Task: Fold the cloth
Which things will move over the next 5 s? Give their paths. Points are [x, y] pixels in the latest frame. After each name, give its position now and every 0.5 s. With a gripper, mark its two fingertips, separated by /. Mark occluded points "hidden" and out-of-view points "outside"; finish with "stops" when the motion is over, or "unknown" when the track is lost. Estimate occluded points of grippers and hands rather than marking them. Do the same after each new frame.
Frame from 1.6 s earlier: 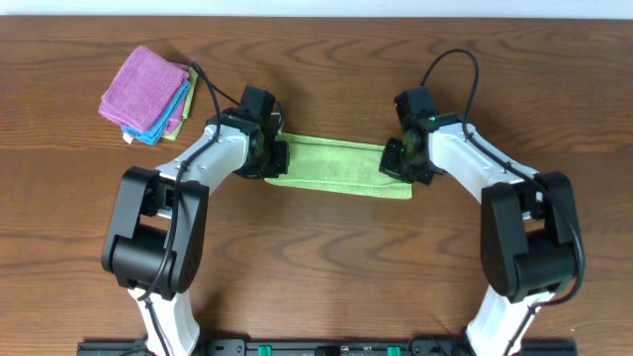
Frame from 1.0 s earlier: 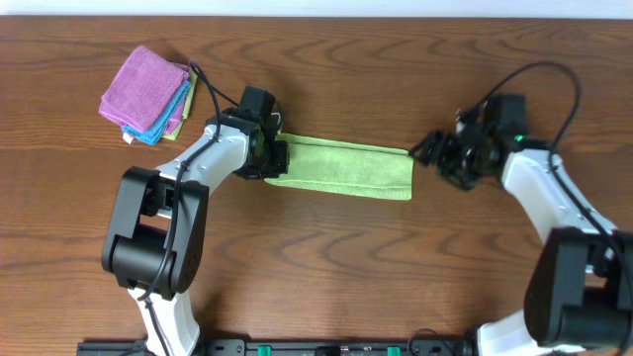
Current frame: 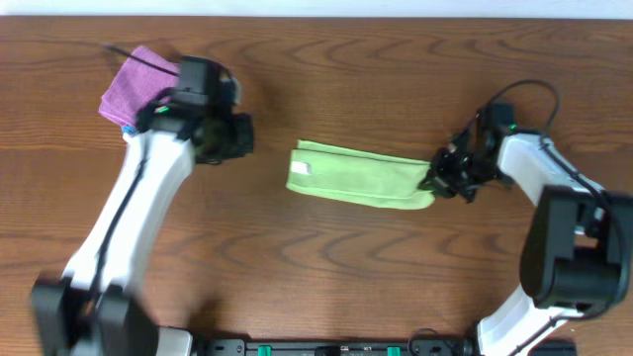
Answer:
light green cloth: [360, 175] [369, 174] [378, 173] [387, 172] [387, 172] [387, 172] [386, 172] [378, 171] [369, 172] [342, 155] [239, 96]
robot's left gripper: [242, 143]/[243, 142] [220, 168]/[221, 168] [220, 170]/[221, 170] [220, 167]/[223, 166] [266, 169]/[295, 165] [300, 169]/[334, 167] [315, 177]/[349, 172] [319, 180]/[353, 173] [328, 180]/[363, 172] [342, 180]/[342, 180] [208, 52]/[208, 51]
robot's right gripper: [425, 186]/[425, 186] [413, 156]/[413, 156] [378, 167]/[378, 167] [343, 179]/[346, 180] [403, 164]/[409, 165] [424, 166]/[424, 166] [431, 173]/[431, 173] [410, 181]/[410, 181] [401, 181]/[401, 181] [400, 184]/[400, 184] [446, 165]/[446, 165]

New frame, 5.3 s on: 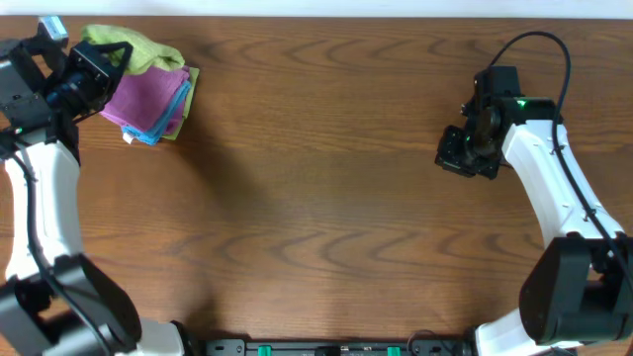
light green cloth: [133, 49] [139, 40] [140, 51] [137, 64] stops
robot's left gripper: [129, 49]/[130, 48] [132, 43]/[132, 43] [137, 62]/[137, 61] [122, 96]/[130, 80] [122, 116]/[136, 82] [102, 133]/[124, 100] [119, 148]/[167, 138] [152, 248]/[213, 261] [151, 261]/[211, 272] [135, 249]/[200, 258] [164, 213]/[216, 215]
robot's right gripper: [446, 166]/[446, 166] [446, 161]/[446, 161] [446, 161]/[446, 161] [441, 162]/[441, 162] [435, 164]/[435, 164] [437, 173]/[437, 173] [484, 194]/[484, 194] [477, 250]/[534, 251] stops

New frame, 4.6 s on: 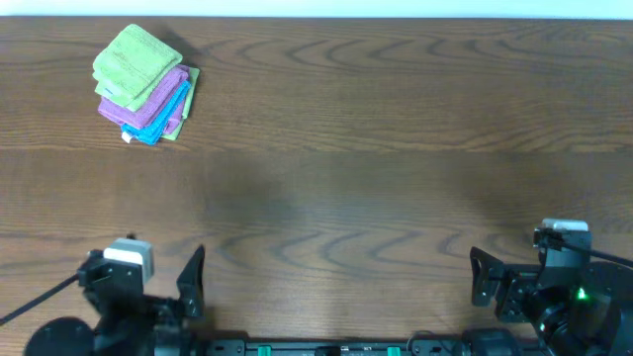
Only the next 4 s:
robot's left gripper: [138, 234]/[202, 244] [167, 215]/[217, 217] [170, 226]/[217, 224] stops
robot's right gripper: [473, 250]/[536, 253] [473, 250]/[536, 253] [473, 251]/[536, 253] [473, 251]/[536, 253] [477, 243]/[541, 245] [460, 238]/[511, 250] [450, 245]/[496, 259] stops

